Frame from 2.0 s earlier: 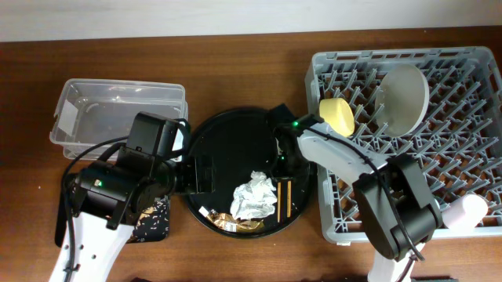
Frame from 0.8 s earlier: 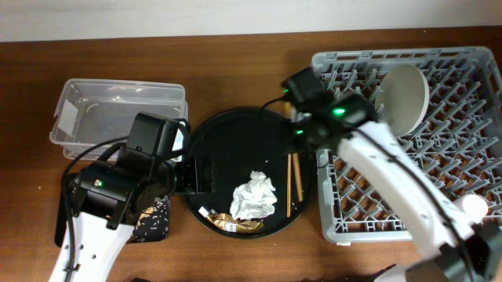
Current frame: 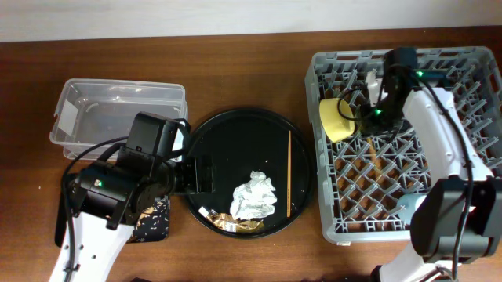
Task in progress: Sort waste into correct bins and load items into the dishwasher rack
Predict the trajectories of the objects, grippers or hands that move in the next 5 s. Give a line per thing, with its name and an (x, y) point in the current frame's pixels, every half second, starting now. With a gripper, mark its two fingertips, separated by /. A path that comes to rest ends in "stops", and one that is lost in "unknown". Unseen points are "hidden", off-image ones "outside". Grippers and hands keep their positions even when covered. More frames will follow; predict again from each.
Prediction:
wooden chopstick: (289, 174) (289, 174) (292, 174) (313, 131) (373, 132) (369, 138) (365, 143) (362, 146) stops
robot's right gripper: (358, 133)/(378, 130) (268, 147)/(305, 141) (290, 171)/(293, 171) (312, 123)/(313, 123) (373, 123)/(380, 122) (344, 125)/(367, 112) (338, 193)/(379, 158) (342, 201)/(383, 168) (339, 210)/(378, 187) (329, 196)/(366, 176) (329, 195)/(366, 175)

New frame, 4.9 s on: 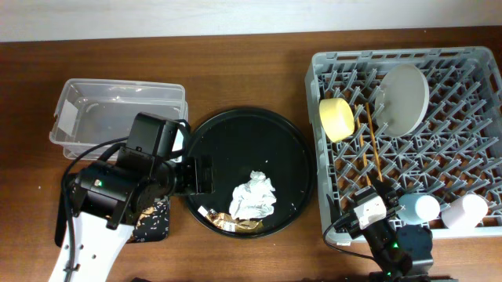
small crumpled white napkin: (260, 184) (260, 184) (260, 184) hidden hidden hidden hidden (143, 136) stops
large crumpled white napkin: (253, 200) (253, 200) (253, 200) (253, 200) (253, 200) (253, 200) (253, 200) (253, 200) (253, 200) (253, 200) (218, 175)
robot's left gripper: (169, 175)/(212, 172) (169, 175)/(212, 172) (181, 165)/(222, 156) (244, 186)/(268, 192) (239, 154)/(239, 154) (138, 123)/(173, 115) (153, 118)/(192, 115) (141, 120)/(175, 113) (179, 144)/(213, 144) (233, 193)/(264, 200) (237, 209)/(237, 209)
robot's right gripper: (329, 195)/(366, 175) (330, 184)/(369, 165) stops

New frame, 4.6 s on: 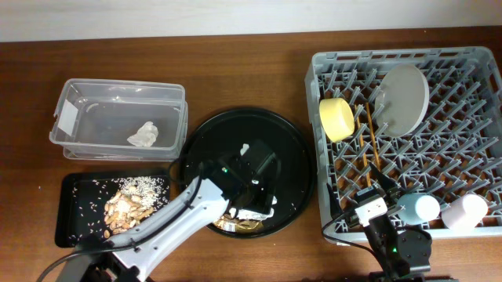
large crumpled white napkin: (253, 200) (210, 169) (167, 138) (133, 113) hidden (117, 114) stops
gold foil wrapper: (231, 222) (229, 221) (227, 219) (225, 219) (225, 219) (225, 218) (210, 197) (155, 118) hidden hidden (154, 117)
robot's left gripper: (236, 194)/(264, 200) (240, 184)/(240, 184) (189, 111)/(189, 111) (117, 103)/(160, 93) (176, 154)/(222, 156) (210, 228)/(233, 223) (212, 183)/(212, 183) (125, 120)/(151, 106) (168, 146)/(215, 147) (112, 111)/(172, 124) (114, 145)/(168, 155)

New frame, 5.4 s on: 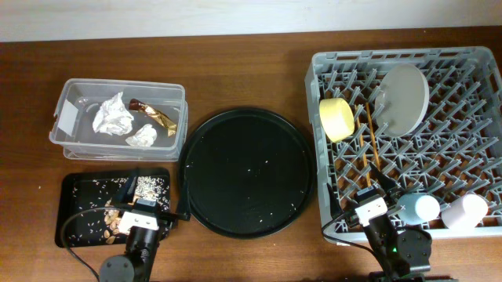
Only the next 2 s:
robot's left gripper: (138, 167)/(184, 176) (148, 176)/(189, 184) stops

